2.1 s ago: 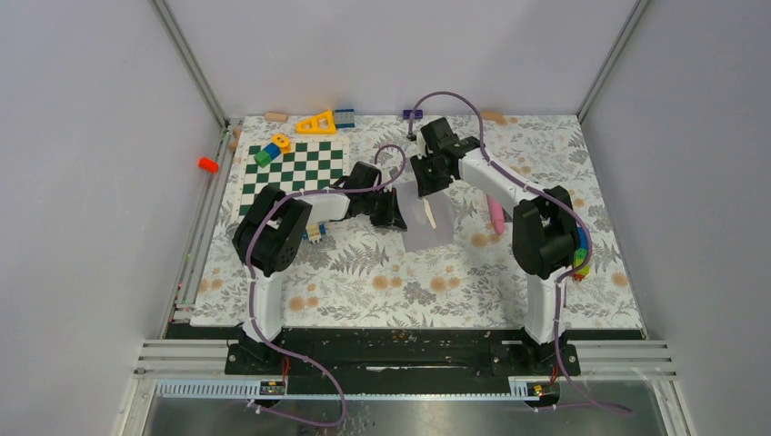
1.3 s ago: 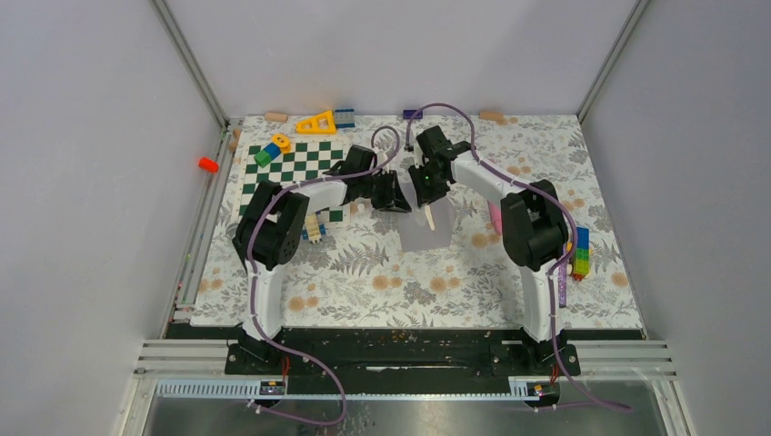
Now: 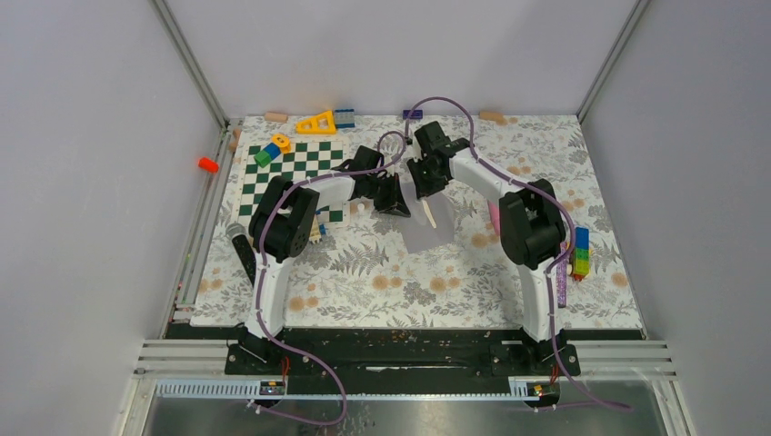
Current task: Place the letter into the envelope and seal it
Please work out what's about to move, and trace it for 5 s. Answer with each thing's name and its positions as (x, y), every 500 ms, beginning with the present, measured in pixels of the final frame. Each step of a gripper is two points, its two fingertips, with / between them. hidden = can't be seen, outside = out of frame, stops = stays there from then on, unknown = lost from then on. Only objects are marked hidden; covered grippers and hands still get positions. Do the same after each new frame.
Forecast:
cream letter: (426, 214) (426, 214) (426, 218) (426, 218) (426, 220) (424, 225) stops
robot's right gripper: (420, 197)/(425, 195) (414, 202)/(419, 201) (419, 203)/(424, 201) (420, 202)/(426, 199) (422, 213)/(427, 210) (422, 215)/(427, 212) (421, 212)/(426, 209) (420, 219)/(425, 217) (420, 228)/(424, 226) (421, 216)/(427, 214) (419, 216)/(424, 214)

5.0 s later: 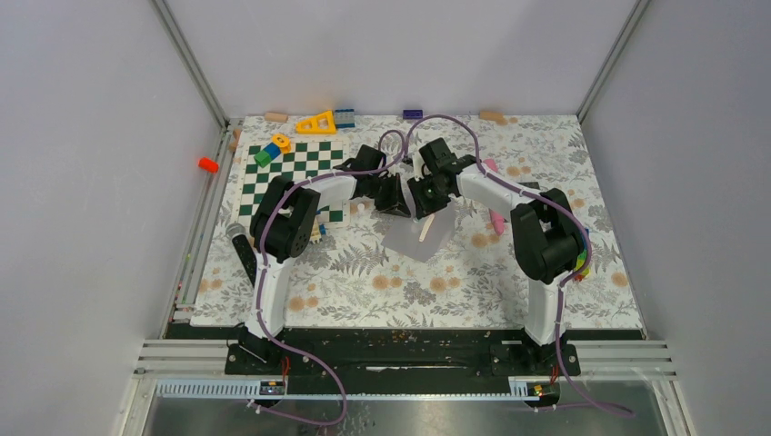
robot's right gripper: (419, 217)/(424, 215) (419, 226)/(423, 224) (419, 230)/(423, 227) (420, 216)/(425, 213) (421, 219)/(426, 216) (424, 227)/(429, 224) (425, 230)/(430, 226) (425, 222)/(429, 218) (424, 214)/(429, 210) (425, 206)/(430, 203) (420, 200)/(425, 197)

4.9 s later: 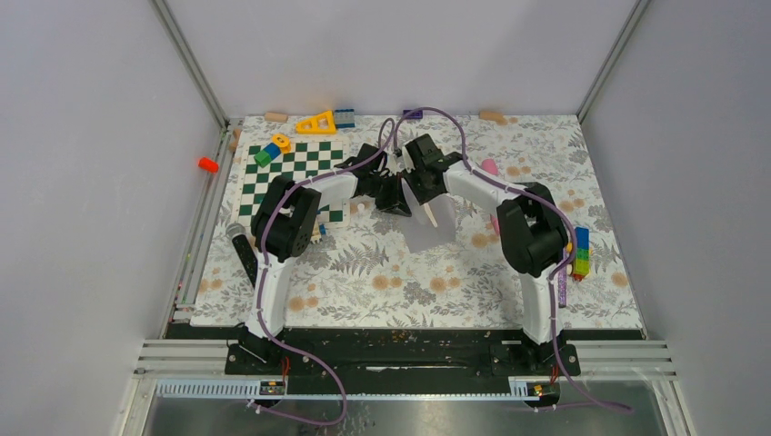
green and white glue stick: hidden hidden hidden hidden hidden hidden hidden (432, 206) (427, 218) (426, 225) (425, 228)
robot's left gripper: (411, 214)/(411, 214) (410, 214)/(411, 214) (410, 214)/(411, 214) (410, 214)/(411, 214) (410, 215)/(411, 214) (410, 214)/(411, 214) (410, 214)/(411, 213) (407, 180)/(417, 178) (415, 176)/(418, 182) (426, 219)/(427, 236) (424, 224)/(425, 241)
robot's right gripper: (421, 200)/(426, 197) (416, 198)/(421, 195) (413, 198)/(419, 196) (412, 198)/(418, 196) (417, 212)/(423, 210) (423, 218)/(428, 216) (430, 204)/(435, 201) (448, 195)/(453, 193) (433, 221)/(435, 218) (429, 230)/(431, 228) (429, 231)/(430, 229)

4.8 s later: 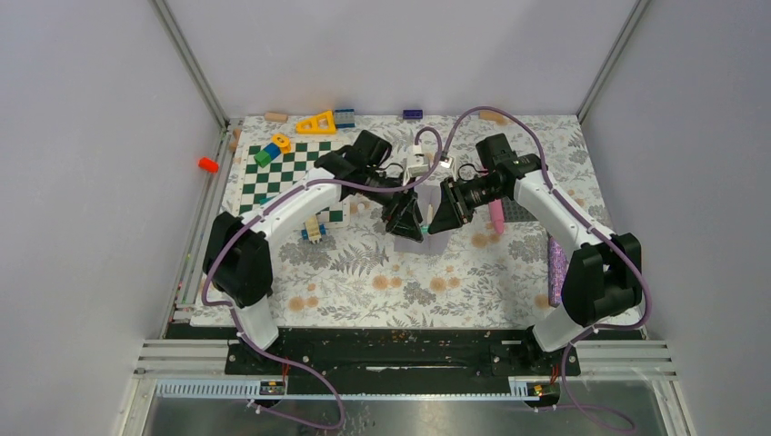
green and white glue stick: (425, 228) (424, 228) (423, 229) (407, 199) (365, 188) (347, 195) (350, 205) (355, 206) stops
robot's left gripper: (423, 221)/(424, 239) (426, 227)/(427, 238) (427, 229)/(428, 233) (400, 201)/(402, 204) (359, 192)/(363, 193) (346, 197)/(351, 198) (346, 205)/(352, 206) (345, 207)/(356, 208) (350, 186)/(362, 188) (400, 206)/(409, 207) (406, 221)/(410, 221)
robot's right gripper: (429, 231)/(430, 229) (429, 231)/(430, 229) (429, 231)/(431, 228) (456, 196)/(476, 188) (461, 194)/(486, 187) (461, 194)/(485, 187) (461, 194)/(485, 187) (462, 195)/(488, 192) (457, 212)/(482, 216) (451, 232)/(473, 242) (443, 232)/(462, 245)

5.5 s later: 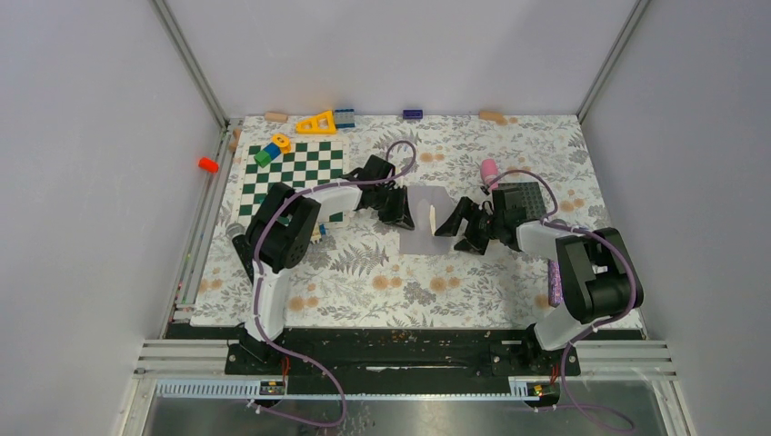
robot's right gripper: (436, 233)/(454, 246) (435, 232)/(453, 246) (433, 219)/(446, 233) (440, 225)/(458, 237) (442, 230)/(461, 242) (439, 226)/(457, 238) (439, 223)/(455, 236) (436, 219)/(450, 232) (430, 220)/(443, 233) (413, 208)/(427, 219) (410, 211)/(426, 223)

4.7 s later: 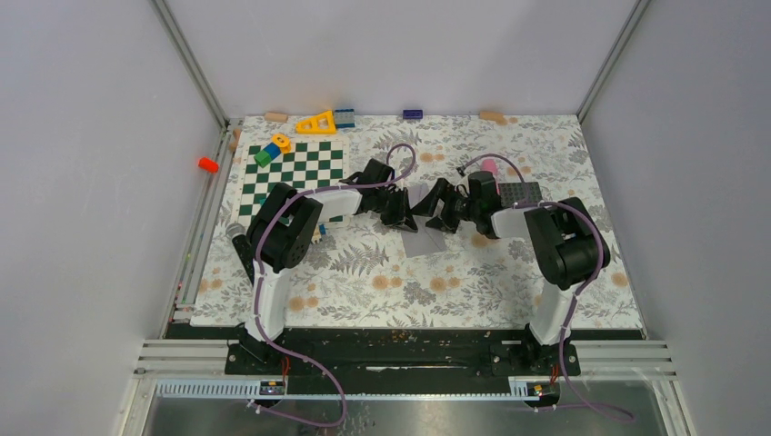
robot's left gripper: (416, 230)/(417, 230) (411, 227)/(413, 227) (419, 222)/(421, 222) (421, 221)/(422, 221) (419, 215)/(419, 215) (417, 214)/(418, 214) (421, 217)/(422, 217) (423, 220)/(423, 219) stops
robot's right gripper: (411, 211)/(426, 223) (410, 211)/(426, 222) (410, 208)/(425, 221) (410, 206)/(424, 220) (411, 208)/(425, 221) (423, 222)/(423, 222) (423, 206)/(423, 206) (423, 225)/(423, 225) (426, 230)/(426, 230) (434, 233)/(434, 233) (434, 227)/(434, 227)

